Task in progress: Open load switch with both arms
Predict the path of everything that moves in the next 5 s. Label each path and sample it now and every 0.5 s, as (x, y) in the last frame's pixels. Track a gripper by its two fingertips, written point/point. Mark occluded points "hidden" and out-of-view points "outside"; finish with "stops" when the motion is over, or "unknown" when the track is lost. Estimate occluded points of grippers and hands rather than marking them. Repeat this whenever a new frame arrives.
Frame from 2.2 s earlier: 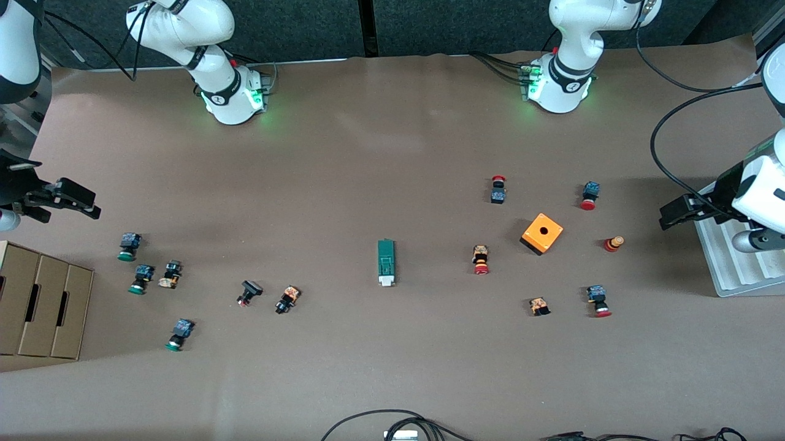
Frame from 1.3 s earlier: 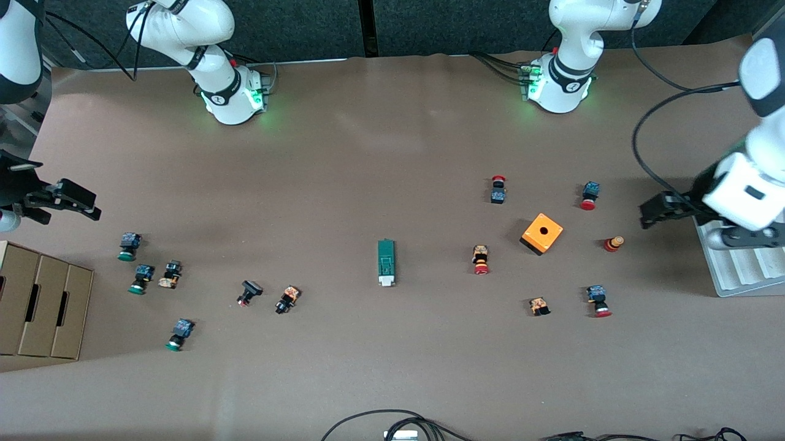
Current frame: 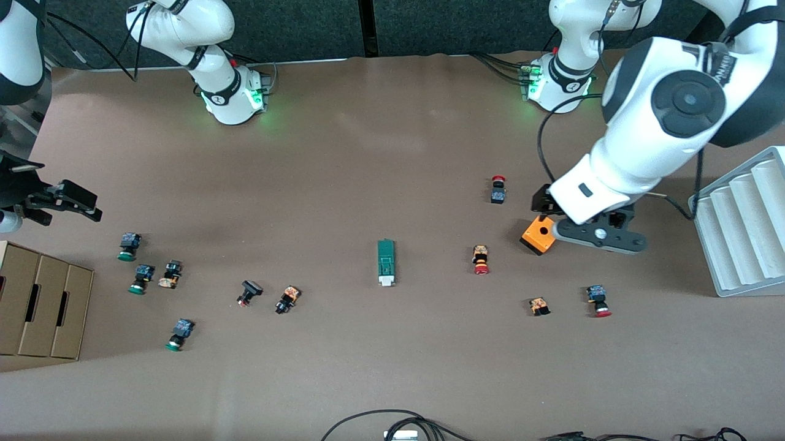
robot's left gripper: (543, 218)/(591, 228) (473, 219)/(522, 226) (406, 215)/(452, 218) (374, 225)/(416, 224) (360, 242)/(397, 239) (356, 252)/(391, 252) (366, 263)/(399, 262) (367, 260)/(400, 258) (368, 254)/(399, 252) stops
robot's right gripper: (52, 222)/(99, 219) (53, 222)/(99, 219) (57, 223)/(104, 218) (57, 222)/(104, 218) (64, 226)/(110, 222) (82, 231)/(126, 226) (120, 249)/(160, 249) (195, 266)/(230, 279) (265, 270)/(289, 298) (325, 269)/(341, 301) (347, 268)/(355, 302)

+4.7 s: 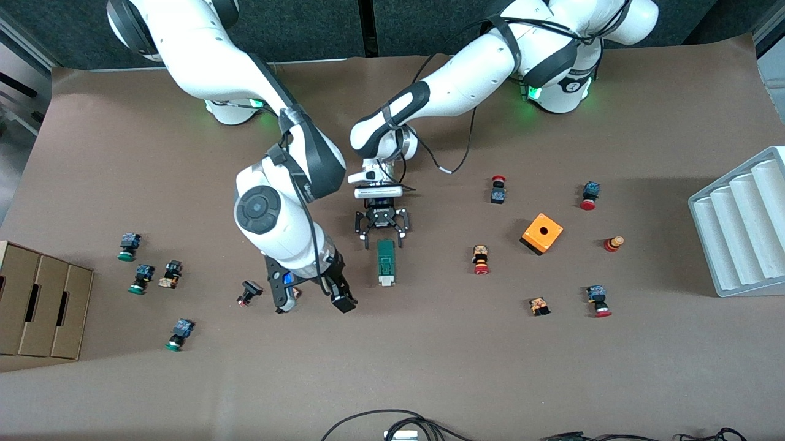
robot's right gripper: (340, 269)/(352, 303) (352, 266)/(359, 299) (370, 266)/(376, 298) (376, 264)/(382, 295) (381, 261)/(386, 291) (383, 266)/(387, 294) (384, 268)/(387, 293) stops

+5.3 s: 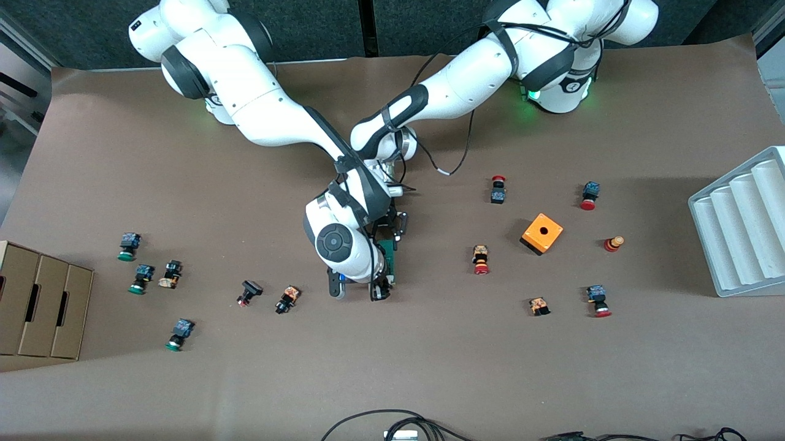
robot's right gripper: (386, 272)/(388, 287) (387, 275)/(388, 286) (387, 275)/(388, 285) (387, 272)/(388, 282) (388, 267)/(389, 276) (388, 266)/(389, 274) stops

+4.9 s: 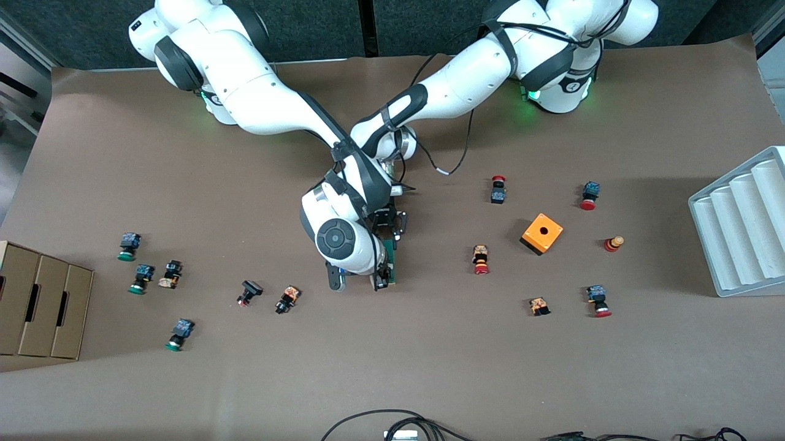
robot's right gripper: (385, 263)/(386, 269) (385, 262)/(386, 268) (386, 256)/(387, 262) (387, 253)/(388, 259) (386, 251)/(388, 257) (386, 249)/(388, 254) (385, 246)/(387, 252) (385, 247)/(386, 253) (382, 249)/(384, 256) (355, 254)/(364, 279) (308, 265)/(324, 298)

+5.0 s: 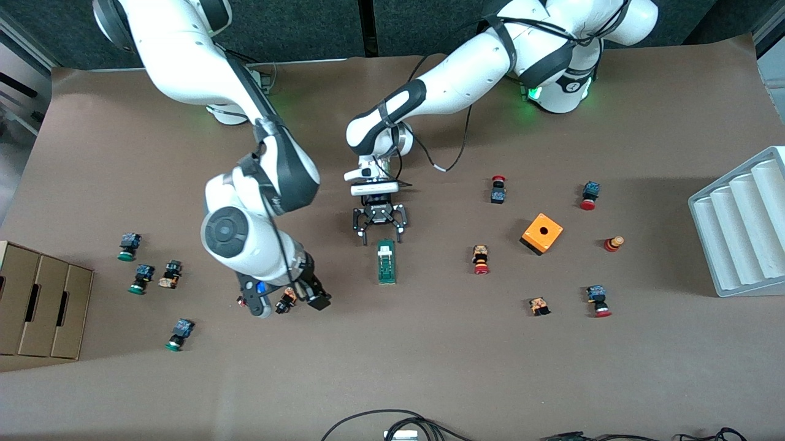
robot's left gripper: (366, 247)/(397, 244) (359, 239)/(391, 234) (348, 215)/(384, 208) (348, 179)/(390, 172) (367, 152)/(416, 149) (436, 155)/(494, 156) (528, 195)/(586, 192) (643, 224)/(695, 217) (660, 213)/(710, 207) (669, 216)/(719, 210) (670, 213)/(721, 205)
robot's right gripper: (311, 265)/(326, 298) (247, 245)/(270, 273) (155, 211)/(187, 226) (89, 201)/(130, 204) (88, 202)/(130, 203) (85, 202)/(127, 203) stops

